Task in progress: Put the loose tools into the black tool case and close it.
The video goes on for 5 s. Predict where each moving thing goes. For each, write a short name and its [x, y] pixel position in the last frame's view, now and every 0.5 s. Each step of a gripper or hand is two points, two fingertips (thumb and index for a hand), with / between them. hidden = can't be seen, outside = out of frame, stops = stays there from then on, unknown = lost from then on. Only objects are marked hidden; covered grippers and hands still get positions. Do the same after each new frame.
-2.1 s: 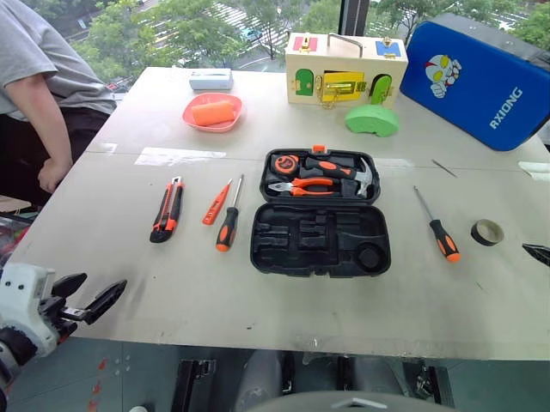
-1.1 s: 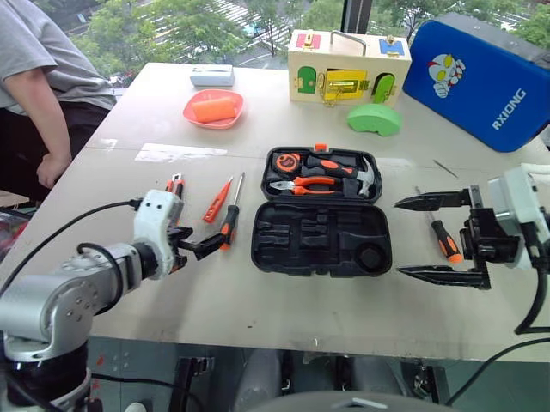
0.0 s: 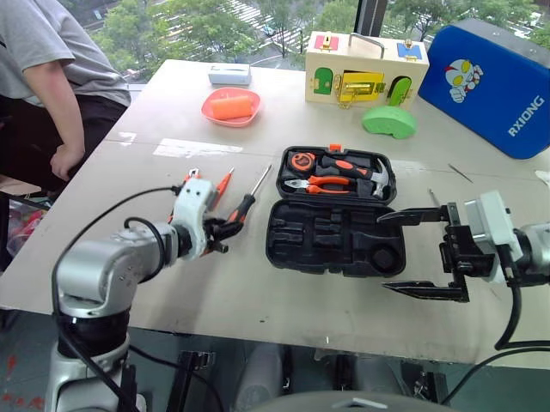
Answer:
black and orange screwdriver: [246, 203] [277, 198] [316, 209] [322, 208] [326, 213] [327, 209] stops
left gripper: [229, 221]/[242, 226] [244, 204]/[250, 220] [286, 203]/[284, 216] [294, 201]/[291, 214] [297, 206]/[294, 219] [302, 196]/[296, 215] [312, 189]/[305, 209] [320, 201]/[318, 205] [315, 198]/[314, 208] [283, 184]/[288, 221] [292, 202]/[291, 247]
right gripper: [376, 220]/[382, 284] [389, 218]/[388, 276] [397, 222]/[394, 278] [398, 222]/[391, 276] [400, 222]/[391, 275] [400, 220]/[390, 274] [401, 219]/[391, 272] [403, 219]/[392, 271] [429, 228]/[414, 275] [531, 252]/[494, 279] [523, 253]/[485, 273]

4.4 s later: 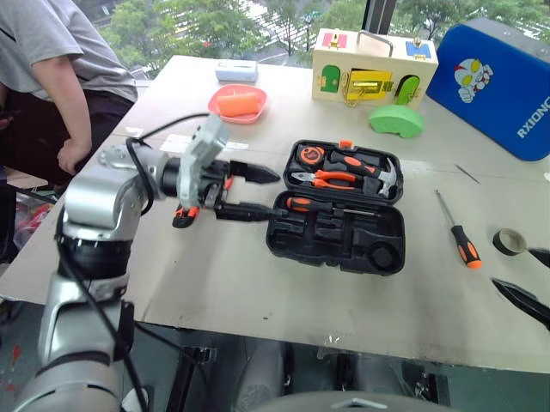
black and orange screwdriver: [458, 233] [455, 230] [457, 228] [453, 226] [374, 204] [344, 215] [343, 218] [351, 215] [349, 217] stops
left gripper: [280, 178]/[287, 214] [291, 204]/[290, 249] [293, 194]/[295, 238] [289, 188]/[294, 231] [274, 193]/[283, 236] [267, 193]/[277, 236] [267, 192]/[277, 235] [267, 190]/[278, 233] [268, 187]/[279, 231] stops
right gripper: [528, 250]/[491, 278] [539, 258]/[502, 281] [468, 235]/[433, 243] [461, 232]/[443, 236] [381, 202]/[376, 217] [353, 208]/[351, 224] [352, 210]/[351, 227] [359, 208]/[359, 224] [358, 209]/[358, 225] [360, 205]/[358, 228] [336, 204]/[336, 214]
person's hand: [59, 158]/[73, 173] [56, 162]/[69, 178] [54, 161]/[69, 177] [54, 161]/[69, 177] [50, 163]/[64, 179] stops

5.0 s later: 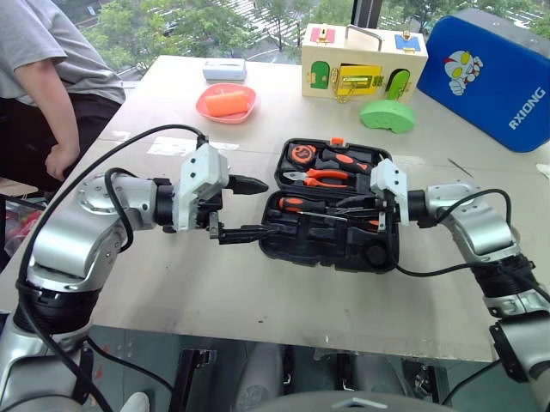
orange voltage tester pen: [216, 188] [212, 190] [211, 191] [211, 191] [211, 191] [212, 190] [215, 187] [245, 176] [290, 208] [300, 220] [304, 221]
left gripper: [269, 187]/[280, 229] [253, 191]/[268, 229] [216, 199]/[238, 228] [202, 191]/[226, 212] [188, 184]/[215, 197] [194, 181]/[224, 194] [209, 183]/[225, 189] [243, 171]/[251, 178] [290, 203]/[290, 213] [302, 215]/[300, 225] [305, 217]/[302, 226]
right gripper: [336, 204]/[336, 214] [333, 202]/[333, 209] [335, 191]/[335, 205] [336, 188]/[336, 221] [338, 185]/[338, 238] [341, 186]/[340, 243] [344, 187]/[341, 244] [357, 211]/[357, 266] [364, 219]/[362, 274] [370, 216]/[362, 269] [371, 213]/[361, 266]

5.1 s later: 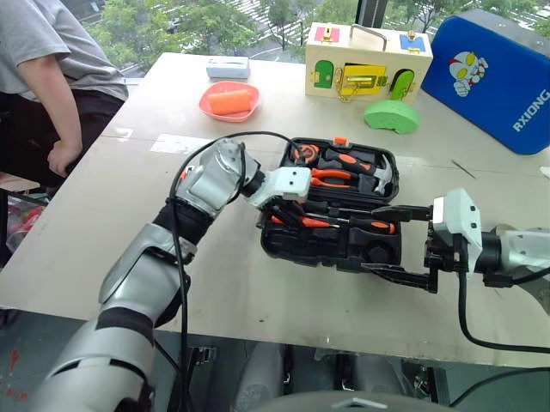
orange and black utility knife: [182, 199] [182, 199] [182, 199] [182, 199] [182, 199] [180, 200] [177, 202] [184, 199] [180, 199] [180, 194] [302, 215]
left gripper: [306, 217]/[302, 227] [305, 215]/[302, 223] [303, 213]/[301, 219] [300, 214]/[298, 218] [299, 216]/[297, 221] [265, 212]/[268, 217] [184, 214]/[200, 221] [128, 241]/[166, 244] [154, 203]/[186, 206] [170, 199]/[188, 200] [285, 215]/[280, 233]
right gripper: [371, 212]/[361, 265] [371, 212]/[360, 264] [370, 211]/[360, 263] [369, 211]/[359, 262] [368, 212]/[357, 262] [362, 203]/[353, 255] [348, 192]/[343, 245] [333, 192]/[337, 249] [336, 198]/[336, 254] [344, 199]/[342, 255] [371, 220]/[370, 276]

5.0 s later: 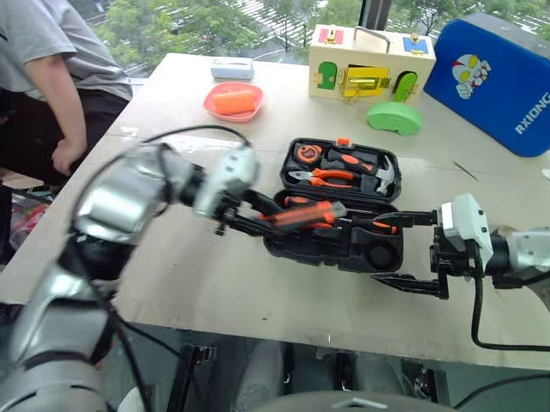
orange and black utility knife: [302, 215] [317, 244] [315, 245] stops
black tape roll: [509, 239] [507, 238] [507, 238] [507, 238] [507, 238] [507, 238] hidden [506, 238] [506, 237] [498, 232] [445, 229]
left gripper: [285, 215]/[280, 233] [306, 232]/[301, 254] [305, 229]/[298, 256] [306, 230]/[299, 255] [307, 239]/[304, 244] [307, 242]/[304, 246] [290, 211]/[288, 238] [297, 199]/[298, 239] [302, 202]/[302, 246] [301, 202]/[299, 249] [296, 212]/[292, 259]
right gripper: [371, 220]/[370, 276] [381, 223]/[370, 278] [381, 221]/[369, 275] [380, 218]/[368, 271] [380, 217]/[368, 270] [380, 219]/[368, 273] [462, 231]/[433, 266] [533, 249]/[499, 266] [502, 231]/[484, 240] [491, 227]/[481, 234] [438, 227]/[431, 236]

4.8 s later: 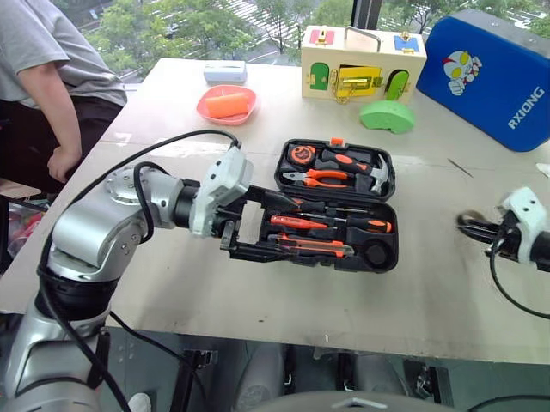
black tool case: [330, 207] [332, 207] [333, 207] [333, 207] [333, 207] [331, 207] [330, 207] [334, 233] [339, 247] stops
black and orange screwdriver: [321, 207] [324, 207] [326, 207] [327, 207] [325, 207] [323, 207] [321, 207] [323, 234] [327, 248] stops
black and orange screwdriver: [347, 221] [350, 222] [351, 222] [352, 222] [351, 222] [349, 222] [347, 221] [352, 250] [358, 264] stops
orange voltage tester pen: [302, 223] [304, 223] [306, 222] [306, 222] [305, 222] [303, 222] [302, 222] [302, 253] [307, 270] stops
orange and black utility knife: [311, 245] [314, 245] [315, 245] [315, 245] [314, 245] [313, 245] [311, 245] [312, 280] [319, 299] stops
black tape roll: [472, 223] [404, 238] [383, 248] [385, 252] [382, 253] [380, 253] [377, 253] [385, 285] [395, 301] stops
left gripper: [299, 206]/[294, 254] [292, 221]/[288, 268] [290, 224]/[286, 270] [289, 218]/[287, 264] [283, 212]/[282, 249] [274, 209]/[273, 230] [265, 205]/[264, 211] [262, 234]/[261, 240] [258, 252]/[257, 258] [265, 214]/[264, 218] [273, 196]/[272, 200]
right gripper: [464, 220]/[457, 227] [399, 239]/[393, 249] [380, 250]/[374, 263] [383, 251]/[378, 267] [386, 242]/[383, 257] [392, 230]/[390, 241] [398, 217]/[398, 225] [404, 242]/[405, 251] [417, 252]/[417, 262] [415, 219]/[403, 234] [401, 198]/[394, 207]

